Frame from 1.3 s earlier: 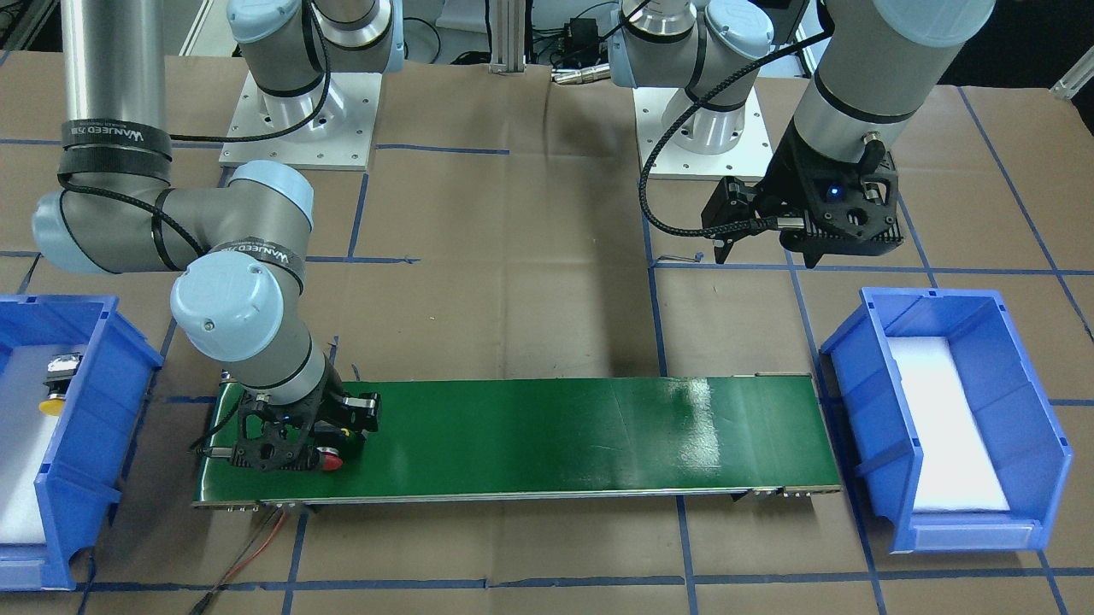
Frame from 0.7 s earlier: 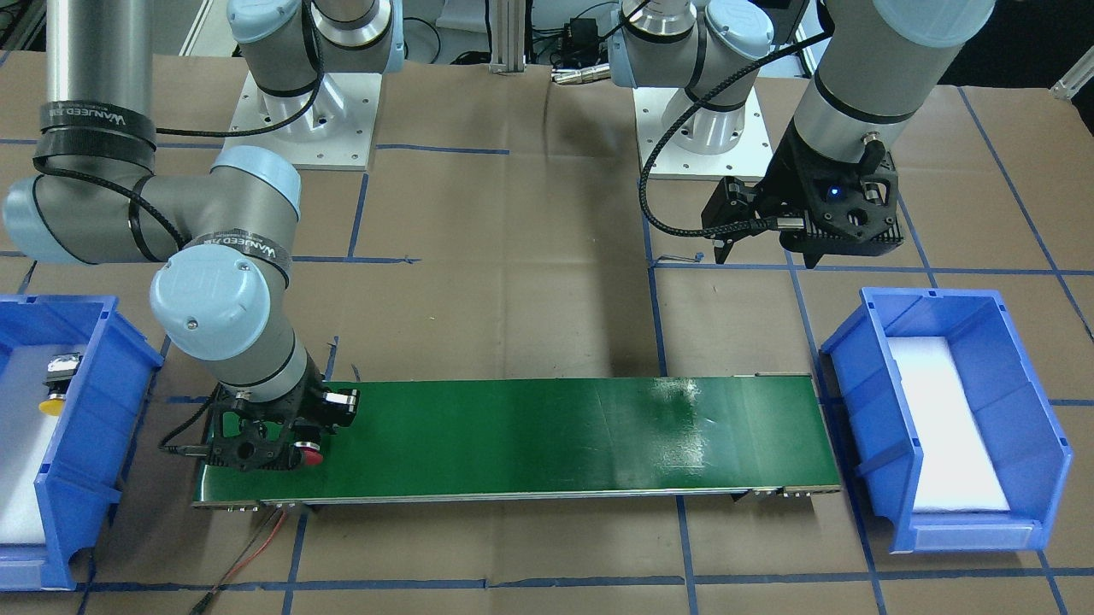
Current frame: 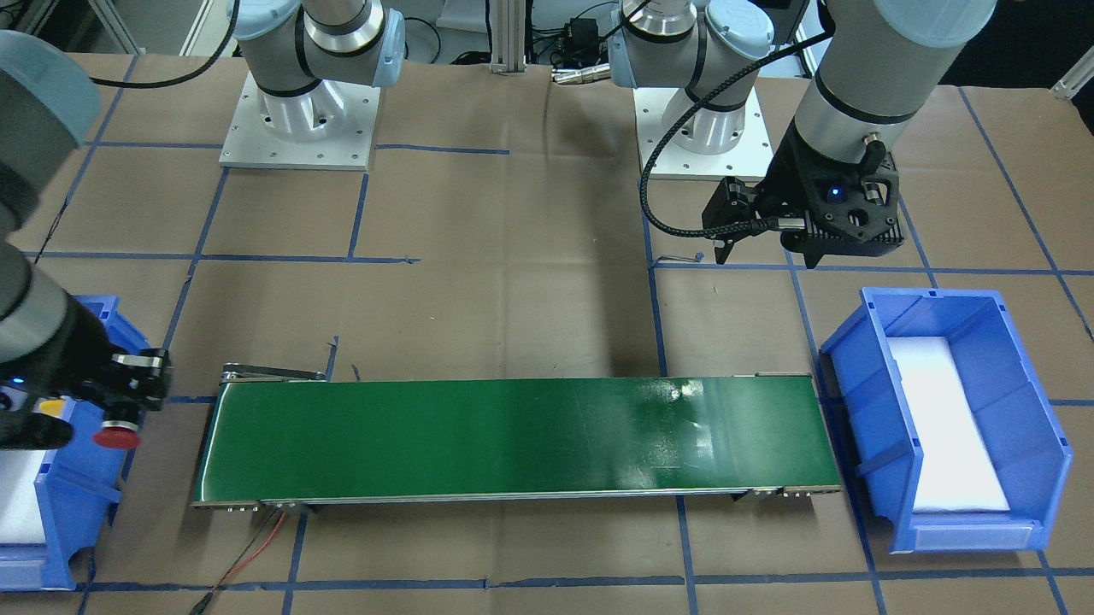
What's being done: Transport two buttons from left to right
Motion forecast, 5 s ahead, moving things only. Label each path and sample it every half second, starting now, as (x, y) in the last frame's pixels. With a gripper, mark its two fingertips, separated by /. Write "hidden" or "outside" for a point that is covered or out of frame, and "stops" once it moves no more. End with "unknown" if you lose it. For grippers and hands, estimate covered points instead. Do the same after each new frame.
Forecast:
red push button: (120, 422) hidden hidden hidden hidden (17, 480) stops
robot's right gripper: (155, 401)/(112, 401) outside outside (7, 446)/outside (29, 467)/outside (41, 467)/outside (43, 463)/outside (0, 445)/outside (23, 363)/outside (231, 282)/(126, 310) (331, 205)/(246, 214)

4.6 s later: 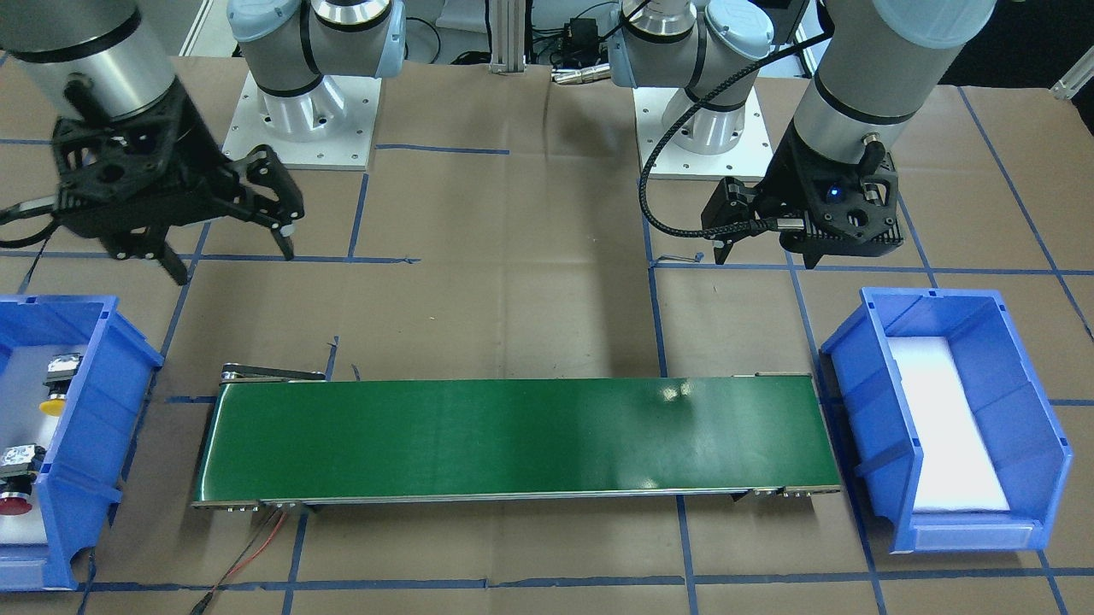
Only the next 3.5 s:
robot's right gripper: (282, 258)/(183, 281) (334, 195)/(252, 200) (321, 187)/(239, 184) (324, 186)/(243, 182) (326, 191)/(247, 188) stops

